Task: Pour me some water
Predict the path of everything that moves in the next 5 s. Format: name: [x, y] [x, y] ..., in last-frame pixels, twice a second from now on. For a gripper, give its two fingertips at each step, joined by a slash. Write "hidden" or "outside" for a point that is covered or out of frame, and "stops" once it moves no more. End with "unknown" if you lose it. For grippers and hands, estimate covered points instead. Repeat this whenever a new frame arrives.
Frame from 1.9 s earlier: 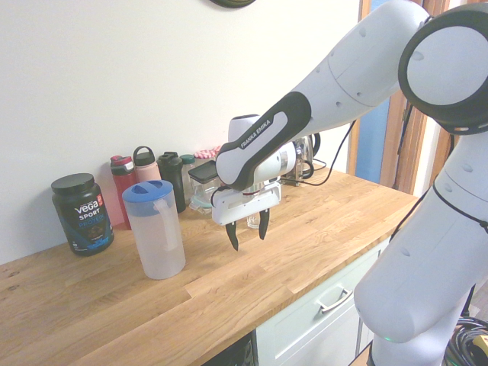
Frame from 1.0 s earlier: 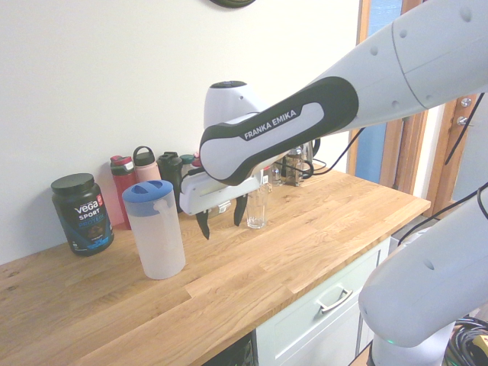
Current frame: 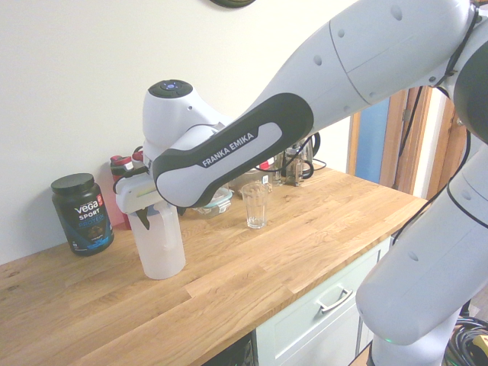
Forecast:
translucent pitcher with blue lid: [155, 230] [154, 230] [154, 230] [152, 231] [159, 231] [208, 224] [256, 216] [296, 210] [311, 200] [309, 190] [306, 188]
robot gripper: [148, 230]/[181, 215] [150, 228]/[177, 217] [152, 227]/[172, 219] [157, 228]/[167, 222] [172, 226]/[176, 222] [223, 215]/[227, 211] [275, 204]/[278, 200] [316, 196]/[320, 193] [332, 184]/[336, 182] [326, 172]/[330, 170] [316, 168]/[320, 166]

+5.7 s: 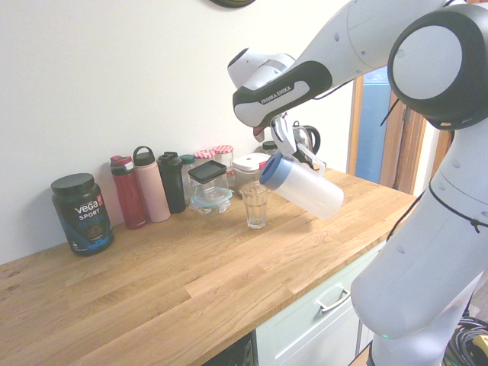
translucent pitcher with blue lid: [302, 185] [303, 184] [302, 183] [293, 173] [311, 187] [285, 191] [194, 180] [172, 201] [149, 223] [149, 231] [147, 233]
robot gripper: [303, 162]/[307, 160] [300, 159]/[304, 157] [300, 158]/[303, 155] [303, 150]/[307, 148] [329, 166]/[333, 162] [307, 178]/[311, 173] [217, 181]/[222, 178] [189, 204]/[194, 201] [161, 226]/[165, 223] [158, 233]/[163, 230] [153, 233]/[165, 227]

